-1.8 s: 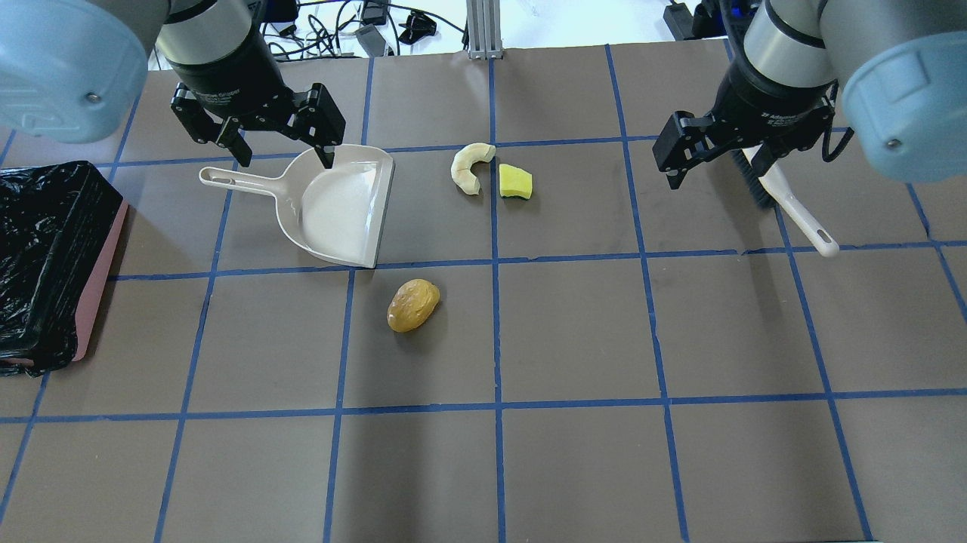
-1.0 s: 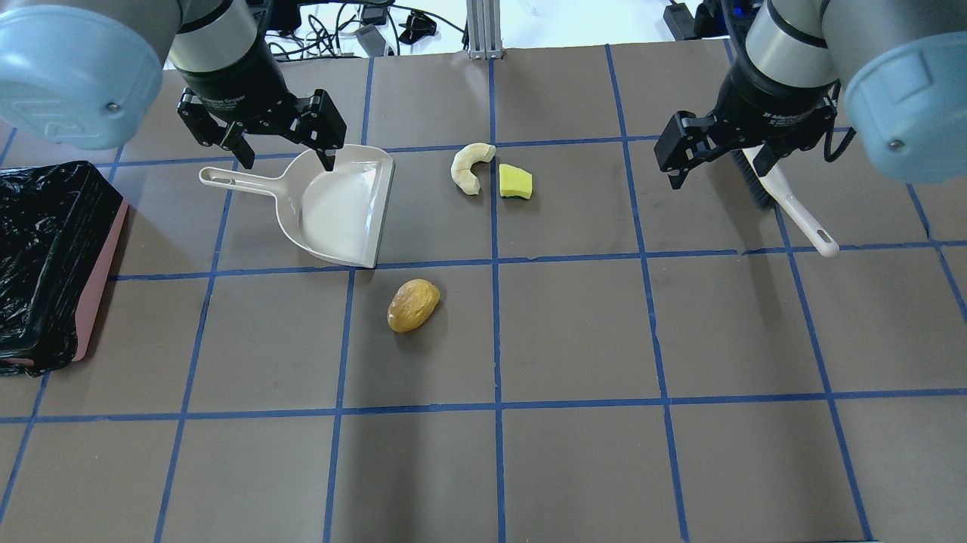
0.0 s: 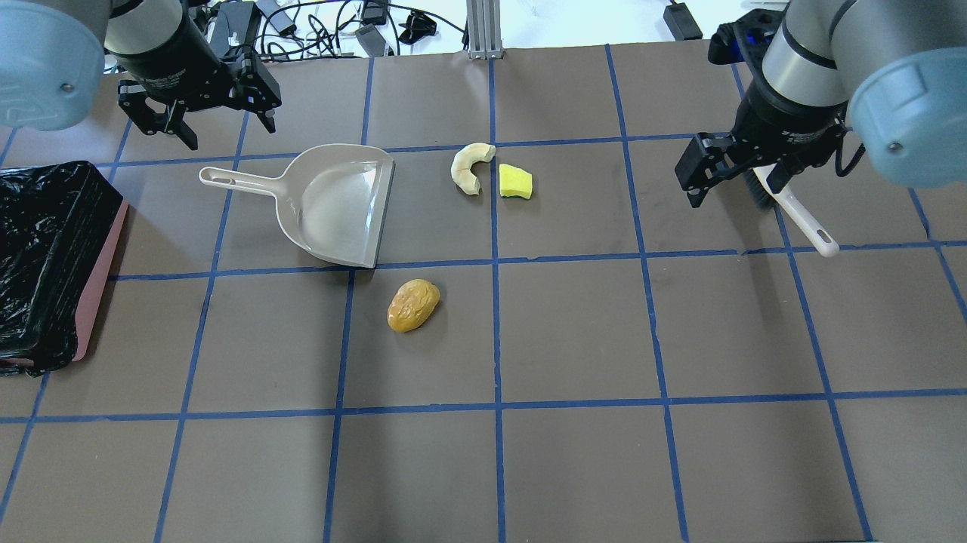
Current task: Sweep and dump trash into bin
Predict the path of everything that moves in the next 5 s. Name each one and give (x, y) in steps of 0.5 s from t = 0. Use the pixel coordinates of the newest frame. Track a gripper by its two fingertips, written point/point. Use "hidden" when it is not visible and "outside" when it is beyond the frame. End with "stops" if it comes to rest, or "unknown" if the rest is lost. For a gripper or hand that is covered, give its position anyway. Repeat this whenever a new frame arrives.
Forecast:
beige dustpan: (317, 202) (317, 202) (317, 202) (317, 202) (317, 202) (317, 202) (317, 202) (317, 202) (317, 202) (317, 200) (317, 183)
white brush with black bristles: (777, 186) (777, 186) (777, 186) (777, 186) (777, 186) (777, 186) (777, 186) (777, 186) (772, 186) (774, 182) (753, 169)
robot's left gripper: (201, 146)/(271, 129) (179, 163)/(240, 126) (172, 197)/(215, 150) (179, 194)/(204, 146) (194, 172)/(209, 128) (219, 153)/(226, 111) (256, 172)/(263, 137) (263, 194)/(273, 162) (246, 196)/(255, 169) (245, 192)/(250, 177) (245, 181)/(249, 166)
robot's right gripper: (696, 201)/(769, 189) (739, 204)/(806, 191) (778, 218)/(835, 201) (798, 222)/(848, 198) (787, 232)/(838, 214) (791, 241)/(842, 225) (792, 246)/(833, 233) (792, 252)/(826, 241) (801, 248)/(817, 243) (802, 246)/(818, 242) (787, 232)/(803, 228)

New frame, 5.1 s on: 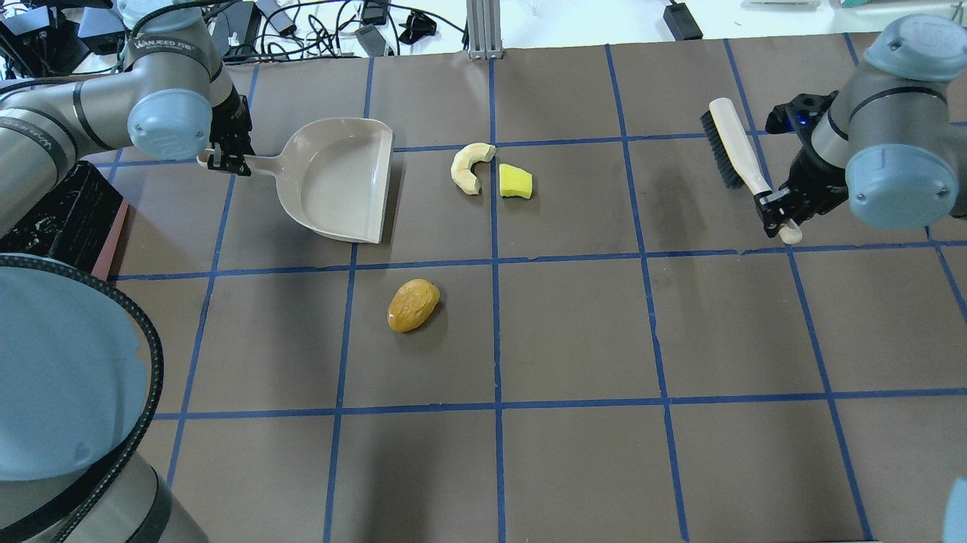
beige dustpan: (317, 178) (326, 169) (349, 168) (374, 173) (390, 174) (388, 166) (386, 158) (396, 157) (413, 160) (424, 163) (395, 164)
white brush with black bristles: (746, 166) (676, 180) (617, 189) (575, 194) (548, 199) (528, 200) (509, 200) (486, 200) (460, 200) (443, 199) (480, 195)
yellow sponge piece: (515, 181) (515, 181) (515, 181) (515, 181) (514, 181) (501, 180) (488, 180) hidden hidden hidden hidden
robot's left gripper: (246, 175)/(249, 160) (255, 173)/(257, 158) (282, 169)/(283, 154) (313, 171)/(315, 157) (323, 172)/(326, 158) (317, 157)/(319, 143) (318, 150)/(320, 136) (329, 154)/(331, 140) (346, 158)/(348, 144) (365, 160)/(369, 146) (371, 161)/(376, 148)
robot's right gripper: (770, 232)/(787, 229) (678, 246)/(695, 245) (614, 253)/(632, 254) (572, 264)/(589, 264) (552, 267)/(569, 267) (538, 266)/(555, 267) (506, 265)/(522, 266) (481, 271)/(497, 272) (432, 267)/(448, 271) (439, 264)/(455, 267) (482, 267)/(500, 267)

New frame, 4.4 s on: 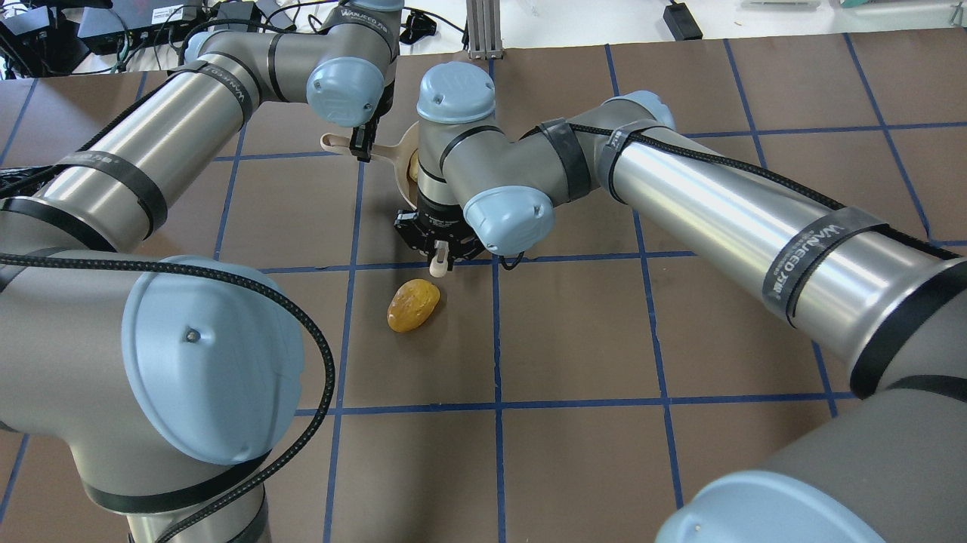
beige dustpan: (428, 163) (399, 163) (370, 164) (332, 180) (284, 234) (269, 254) (287, 287) (315, 323) (327, 302) (352, 288) (376, 283)
white brush with black bristles: (438, 199) (475, 196) (512, 193) (546, 206) (560, 284) (522, 333) (491, 359) (467, 376) (440, 357) (408, 345) (394, 334)
pale curved banana-like piece: hidden hidden hidden (341, 165) (295, 217) (279, 239) (297, 270) (324, 303) (329, 285) hidden hidden
yellow sponge piece: hidden hidden hidden (340, 183) (293, 235) (286, 255) (307, 287) (334, 321) (340, 302) hidden hidden
golden-brown potato: (413, 305) (413, 305) (413, 305) (413, 305) (413, 305) (413, 305) hidden hidden hidden hidden (381, 279)
robot's left gripper: (363, 160)/(366, 146) (373, 161)/(378, 148) (337, 150)/(343, 136) (255, 167)/(262, 154) (201, 222)/(210, 208) (191, 256)/(195, 240) (204, 288)/(206, 270) (236, 326)/(240, 308) (244, 310)/(248, 292) (266, 284)/(269, 267) (307, 278)/(311, 261)
robot's right gripper: (433, 264)/(449, 267) (478, 267)/(495, 267) (518, 255)/(535, 253) (552, 276)/(570, 275) (563, 357)/(583, 357) (517, 402)/(537, 403) (473, 434)/(492, 436) (448, 451)/(467, 454) (422, 433)/(440, 436) (375, 422)/(394, 425) (375, 415)/(394, 418)

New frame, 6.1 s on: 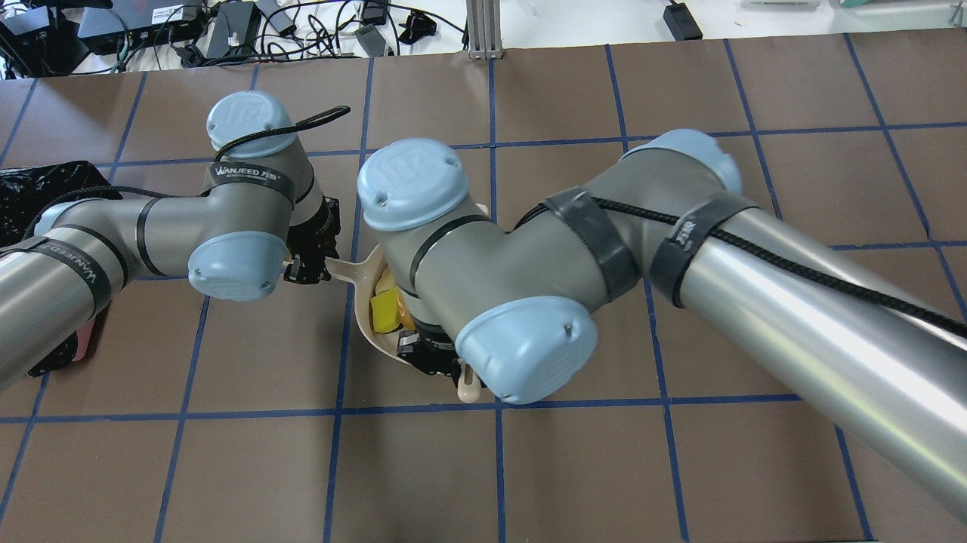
beige dustpan: (400, 302) (331, 265) (261, 229) (185, 219) (92, 229) (30, 229) (13, 214) (1, 202) hidden hidden hidden
white brush with black bristles: (471, 297) (564, 247) (657, 197) (725, 162) (764, 169) (763, 186) (769, 191) stops
pale curved banana-like piece: (394, 281) (329, 245) (265, 210) (192, 200) (103, 210) (35, 211) hidden hidden hidden hidden hidden
yellow sponge piece: (388, 311) (316, 280) (244, 250) (164, 245) (71, 258) (2, 258) hidden hidden hidden hidden hidden
golden-brown potato: (416, 308) (345, 276) (274, 245) (194, 239) (102, 252) (30, 253) hidden hidden hidden hidden hidden
robot's left gripper: (326, 278)/(332, 261) (264, 244)/(270, 227) (177, 206)/(184, 188) (94, 215)/(102, 196) outside/(3, 208) outside outside outside outside outside outside
robot's right gripper: (460, 384)/(481, 383) (537, 340)/(558, 338) (647, 271)/(668, 271) (733, 234)/(753, 233) (782, 237)/(801, 236) (777, 249)/(795, 247) (790, 250)/(807, 248) (785, 262)/(802, 261) (786, 253)/(804, 252) (779, 246)/(812, 243) (779, 235)/(823, 232)

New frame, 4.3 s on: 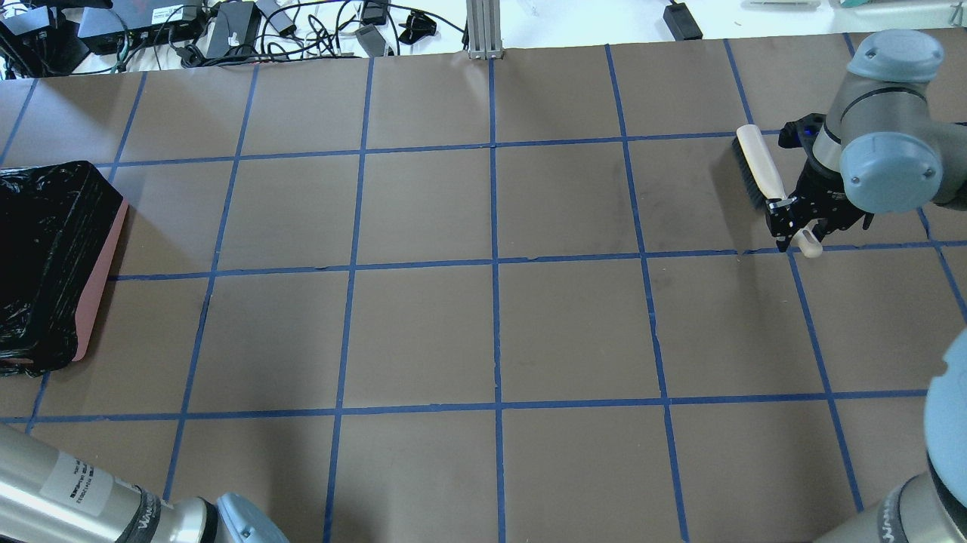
beige dustpan: hidden hidden (0, 189) hidden (5, 193) (27, 188) (99, 174) (175, 167) (237, 162) (276, 153) (298, 151)
yellow sponge piece: hidden hidden (29, 269) (17, 296) (17, 296) (17, 296) (17, 296) hidden hidden hidden hidden
robot's left gripper: outside outside outside outside outside outside outside/(7, 122) (95, 141)/(106, 126) (161, 144)/(169, 131) (202, 143)/(207, 130) (226, 148)/(230, 135)
robot's right gripper: (784, 248)/(808, 246) (777, 241)/(817, 238) (781, 221)/(842, 216) (790, 197)/(858, 192) (793, 165)/(868, 164) (721, 160)/(797, 152) (666, 169)/(740, 163) (667, 184)/(742, 179) (685, 199)/(763, 190) (673, 193)/(750, 180) (666, 184)/(743, 173)

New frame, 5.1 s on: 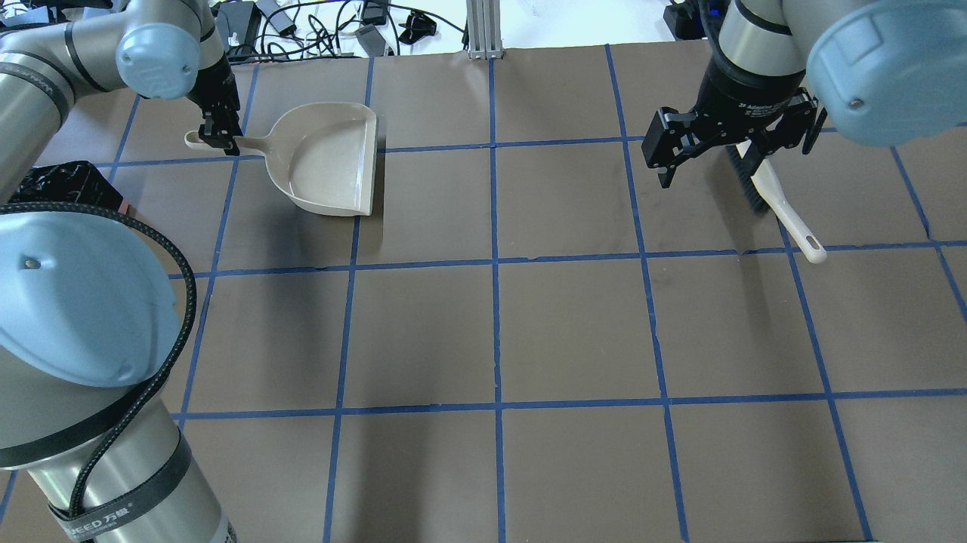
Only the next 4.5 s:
beige dustpan: (304, 157) (315, 182) (319, 198) stops
robot's left gripper: (232, 154)/(235, 140) (246, 179)/(249, 165) (248, 191)/(252, 177) (245, 191)/(250, 175) (237, 193)/(248, 157) (202, 160)/(211, 118) (179, 123)/(193, 74) (141, 87)/(186, 45) (156, 57)/(218, 32) (217, 80)/(284, 73)

